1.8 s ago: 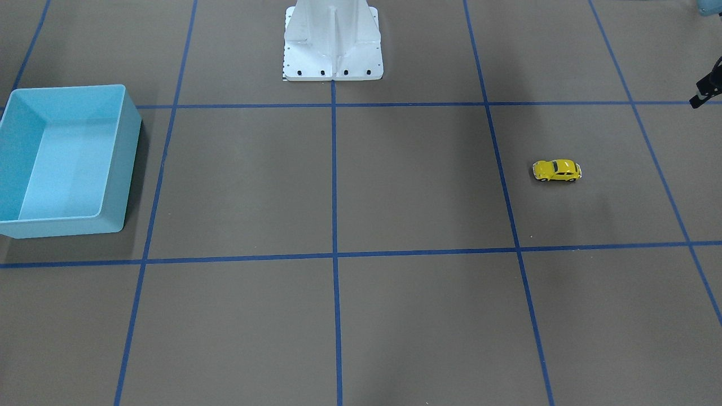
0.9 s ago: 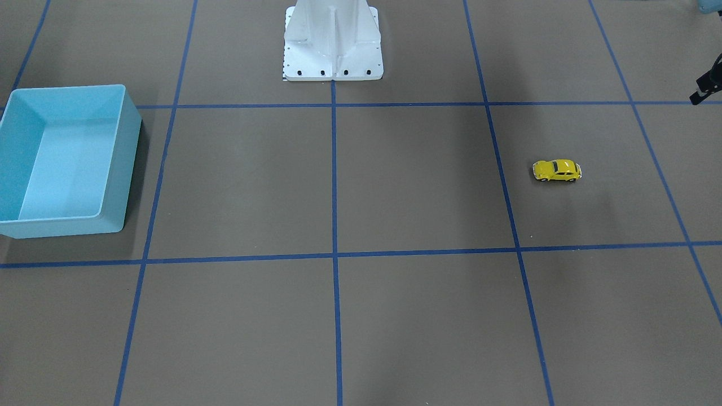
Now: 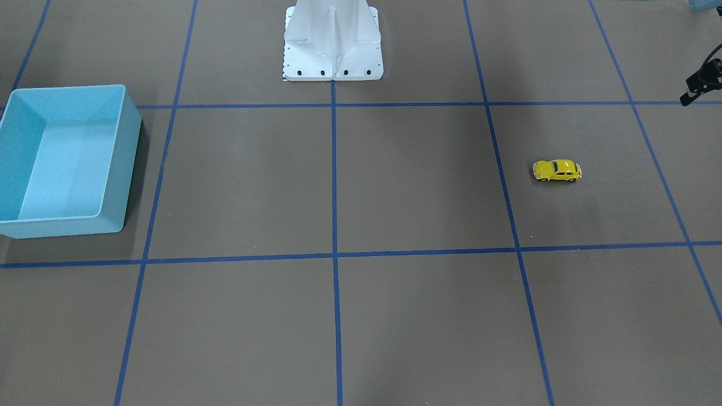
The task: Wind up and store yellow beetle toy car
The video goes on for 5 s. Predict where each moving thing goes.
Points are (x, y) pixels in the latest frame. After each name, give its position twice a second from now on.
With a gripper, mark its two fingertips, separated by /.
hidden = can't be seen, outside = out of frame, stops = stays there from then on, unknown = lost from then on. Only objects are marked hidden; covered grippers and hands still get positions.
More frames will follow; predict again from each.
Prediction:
robot's left gripper: (721, 104)/(682, 103) (682, 110)/(642, 100) (602, 112)/(568, 88) (555, 122)/(533, 91) (524, 127)/(510, 96) (536, 142)/(522, 112) (554, 156)/(541, 125) (562, 165)/(553, 134) (568, 174)/(558, 142) (569, 181)/(559, 150) (568, 184)/(558, 155)

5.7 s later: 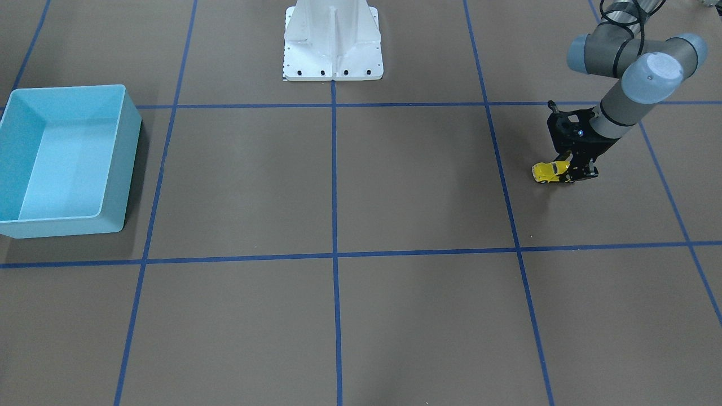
yellow beetle toy car: (556, 171) (545, 173) (534, 173) (519, 170) (504, 167) (510, 166) (520, 165) (530, 165) (536, 165) (540, 165) (524, 164)
robot's left gripper: (562, 180)/(557, 166) (555, 181)/(551, 166) (538, 181)/(534, 167) (513, 178)/(511, 164) (508, 175)/(506, 161) (512, 173)/(510, 158) (522, 171)/(520, 156) (533, 174)/(531, 159) (540, 174)/(538, 159) (544, 174)/(542, 159) (548, 175)/(545, 159)

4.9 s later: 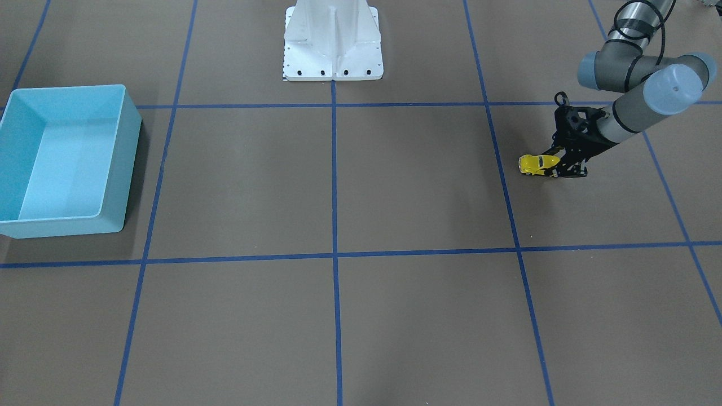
yellow beetle toy car: (543, 166) (470, 159) (398, 152) (301, 145) (218, 140) (202, 139) (191, 139) stops
robot's left gripper: (546, 175)/(544, 159) (556, 182)/(551, 152) (566, 185)/(558, 153) (588, 191)/(576, 158) (645, 196)/(622, 163) (717, 185)/(680, 159) outside/(721, 156) outside outside outside outside/(721, 150)
robot's right gripper: outside outside outside outside outside outside outside outside (35, 160)/outside (110, 148)/(72, 182) (197, 123)/(178, 159)

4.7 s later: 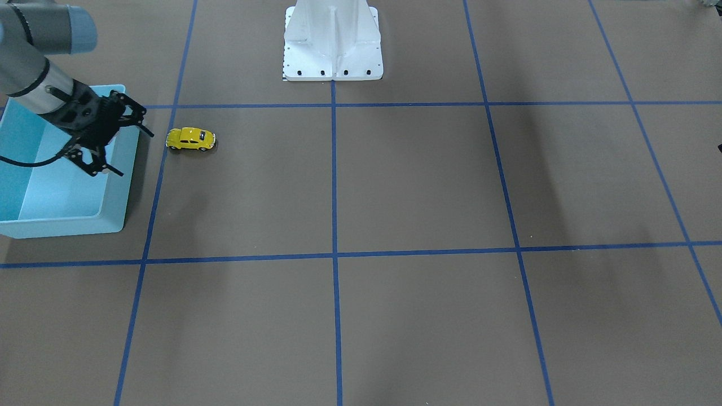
robot's right gripper: (154, 138)/(126, 174) (212, 114)/(197, 151) (201, 140)/(179, 174) (201, 132)/(182, 169) (215, 100)/(206, 135) (191, 106)/(191, 141) (187, 121)/(186, 153) (199, 117)/(194, 150) (195, 120)/(190, 153) (195, 121)/(191, 152) (191, 133)/(188, 149)

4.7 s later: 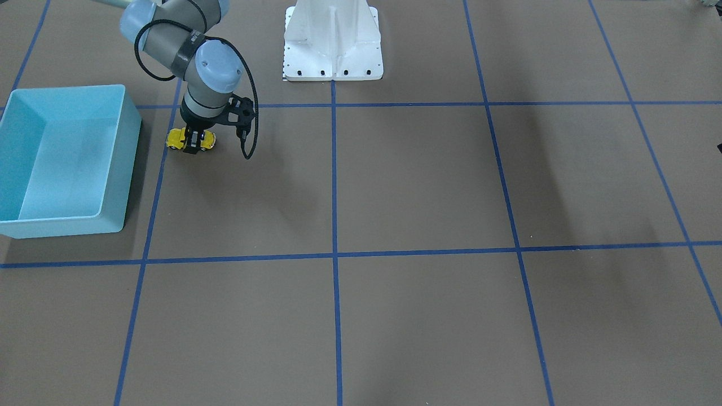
yellow beetle toy car: (191, 139) (186, 141) (156, 141) (110, 141) (68, 145) (81, 165) (92, 184) stops
robot's right gripper: (193, 127)/(190, 151) (188, 133)/(185, 149) (166, 130)/(161, 147) (103, 131)/(99, 151) (60, 133)/(59, 152) (63, 151)/(62, 173) (52, 153)/(44, 191) outside outside outside outside

